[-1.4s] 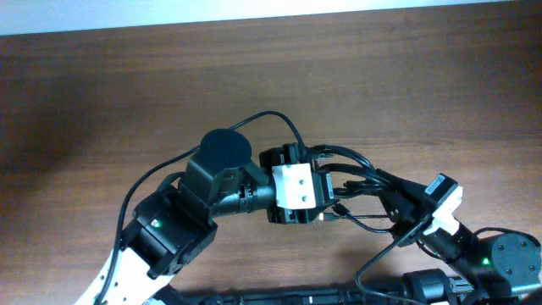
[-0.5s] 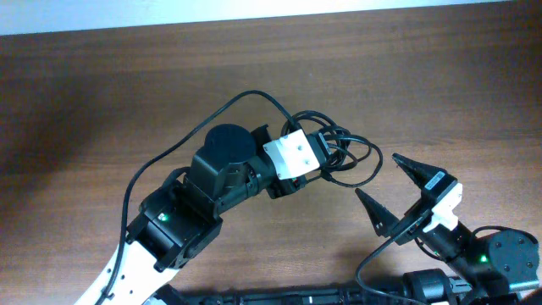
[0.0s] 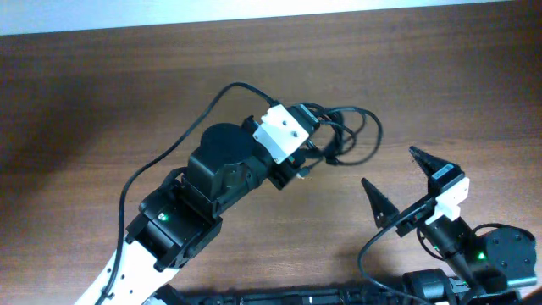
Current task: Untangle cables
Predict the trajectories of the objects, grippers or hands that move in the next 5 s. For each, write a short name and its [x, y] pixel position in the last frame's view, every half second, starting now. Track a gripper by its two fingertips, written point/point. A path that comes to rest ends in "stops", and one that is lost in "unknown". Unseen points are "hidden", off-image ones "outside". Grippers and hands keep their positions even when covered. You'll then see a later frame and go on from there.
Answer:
thick black USB cable: [330, 136] [326, 131] [322, 127] [323, 118] [327, 105] [334, 98] [351, 111] [368, 124] [375, 132] [384, 139] [377, 131]
thin black cable: [337, 138] [330, 138] [323, 137] [322, 127] [324, 109] [329, 98] [344, 111] [359, 124] [367, 133] [375, 140] [369, 132]
robot's left gripper: [309, 123]/[310, 124] [342, 161]/[342, 162] [320, 131]/[320, 132] [305, 105]/[306, 106] [302, 93]/[302, 94] [302, 80]/[303, 80] [322, 90]/[323, 91] [343, 112]/[343, 112] [346, 115]/[346, 115] [360, 126]/[360, 126] [354, 115]/[354, 116]
robot's right gripper: [366, 177]/[410, 148] [383, 164]/[431, 149] [400, 159]/[449, 157] [394, 160]/[442, 154] [388, 160]/[435, 150] [386, 158]/[429, 147] [379, 163]/[418, 142] [398, 152]/[402, 150] [394, 155]/[401, 150] [392, 157]/[392, 157] [395, 155]/[410, 149]

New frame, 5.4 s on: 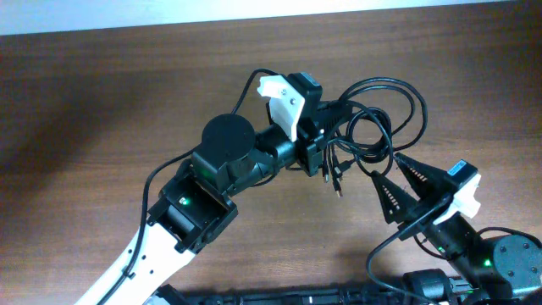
thick black USB cable: [373, 129] [380, 133] [384, 140] [368, 127] [374, 155] [374, 161] [357, 142] [314, 121] [296, 110] [318, 115] [346, 129]
thin black cable: [366, 129] [371, 132] [374, 138] [359, 126] [371, 153] [371, 164] [358, 157] [326, 140] [311, 125] [327, 117] [348, 125]
robot's left gripper: [348, 107]/[349, 107] [355, 112]/[355, 112] [362, 125]/[362, 125] [339, 102]/[339, 103] [357, 147]/[357, 148] [353, 141]/[353, 142] [350, 144]/[350, 144] [334, 139]/[334, 139] [283, 98]/[284, 99] [285, 82]/[285, 82] [329, 109]/[329, 110]
robot's right gripper: [374, 172]/[394, 156] [362, 186]/[384, 162] [374, 174]/[374, 174] [382, 166]/[394, 158] [355, 199]/[372, 173] [382, 166]/[382, 166] [405, 158]/[405, 157] [405, 162]/[405, 162] [436, 161]/[445, 163] [379, 164]/[414, 146] [376, 167]/[410, 146]

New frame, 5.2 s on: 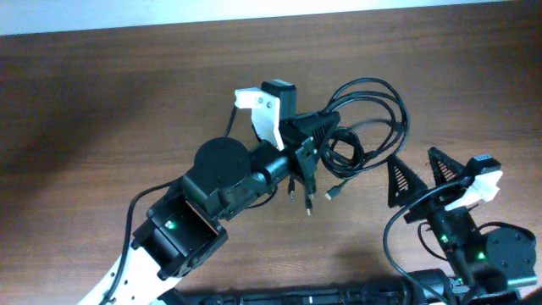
thick black USB cable: [357, 137] [349, 123] [358, 132] [367, 138] [363, 130] [348, 129] [332, 131] [320, 132] [309, 136] [331, 154] [353, 172]
thin black cable: [356, 132] [352, 121] [361, 132] [371, 142] [374, 138] [373, 142] [369, 148] [356, 149] [307, 146] [327, 170] [347, 193]
robot's left gripper: [335, 115]/[336, 116] [325, 101]/[325, 101] [337, 112]/[337, 112] [349, 113]/[349, 114] [347, 107]/[348, 107] [342, 113]/[342, 114] [338, 117]/[339, 118] [330, 117]/[330, 117] [323, 121]/[324, 121] [340, 155]/[340, 156] [360, 170]/[354, 196]
robot's right gripper: [392, 156]/[429, 149] [394, 154]/[436, 150] [375, 170]/[405, 147] [389, 159]/[389, 159] [410, 156]/[410, 156] [420, 157]/[420, 157] [425, 160]/[425, 160] [424, 154]/[424, 154] [393, 157]/[432, 151] [354, 194]/[393, 157] [370, 179]/[370, 179]

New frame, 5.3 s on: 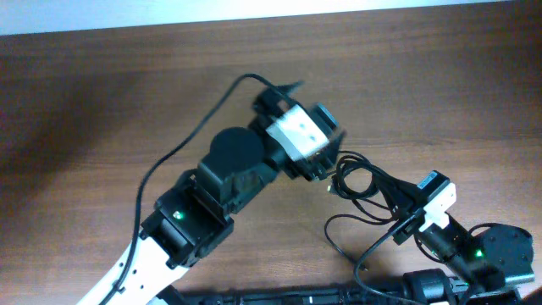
thick black USB cable: [366, 183] [366, 179] [364, 170] [353, 143] [349, 112] [326, 69] [365, 115] [377, 138] [375, 139] [369, 132] [355, 117]
thin black cable: [359, 208] [360, 201] [359, 194] [354, 178] [348, 157] [322, 125] [348, 163] [357, 177] [347, 180] [336, 178] [332, 166]
robot's left gripper: [304, 85]/[344, 133] [309, 117]/[350, 146] [335, 154]/[358, 178] [365, 170]/[365, 170] [341, 94]/[341, 95] [319, 39]/[319, 40] [381, 102]/[381, 102] [387, 116]/[387, 116] [396, 129]/[396, 129] [362, 87]/[362, 87] [332, 84]/[332, 84]
robot's right gripper: [376, 173]/[376, 173] [382, 173]/[382, 173] [398, 166]/[398, 166] [391, 170]/[391, 170] [350, 203]/[383, 165] [349, 203]/[383, 167] [405, 137]/[445, 115] [395, 139]/[407, 130] [395, 138]/[406, 131] [379, 147]/[379, 147] [371, 155]/[395, 138]

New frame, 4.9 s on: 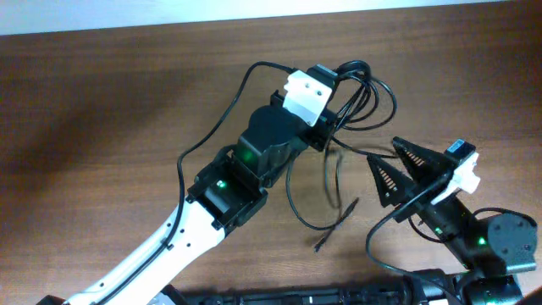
thick black USB cable: [356, 112] [354, 140] [354, 138] [351, 129] [354, 119] [362, 140] [355, 143] [367, 179] [316, 149] [256, 110] [264, 172]
thin black cable: [332, 163] [330, 178] [333, 179] [333, 175] [331, 167] [335, 181] [332, 184] [361, 197] [325, 172] [268, 146] [255, 184]
robot's left gripper: [333, 84]/[333, 84] [349, 106]/[349, 106] [362, 118]/[362, 118] [322, 88]/[322, 88] [309, 84]/[309, 84] [363, 139]/[363, 139] [316, 99]/[316, 99] [359, 147]/[359, 147] [300, 112]/[300, 112] [236, 79]/[240, 80] [203, 77]/[259, 100]
robot's right gripper: [371, 155]/[392, 140] [378, 146]/[413, 127] [383, 145]/[384, 145] [374, 153]/[374, 153] [371, 155]/[392, 138] [418, 130]/[451, 131] [381, 145]/[417, 131] [375, 149]/[410, 129] [410, 138]/[450, 139] [414, 138]/[454, 140] [405, 140]/[445, 140]

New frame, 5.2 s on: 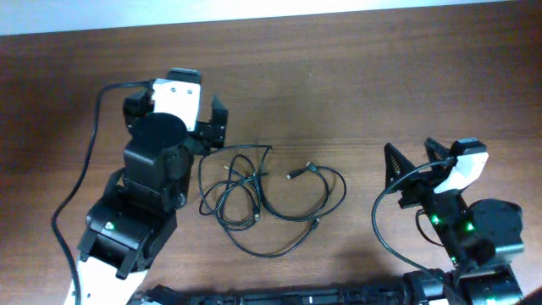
thick black USB cable: [267, 197] [267, 197] [267, 197] [267, 197] [267, 197] [265, 198] [291, 183] [301, 182] stops
thin black cable: [250, 200] [250, 200] [250, 200] [250, 200] [250, 200] [245, 197] [279, 171] [392, 167] [454, 165] [470, 160] [480, 157]
robot's left gripper: [156, 89]/[215, 96] [133, 116]/[186, 113] stops
robot's right gripper: [387, 146]/[422, 140] [328, 134]/[353, 129] [291, 157]/[311, 158] [252, 168]/[281, 178] [239, 175]/[270, 194] [241, 178]/[252, 187] [261, 135]/[261, 135] [471, 75]/[471, 75] outside outside outside

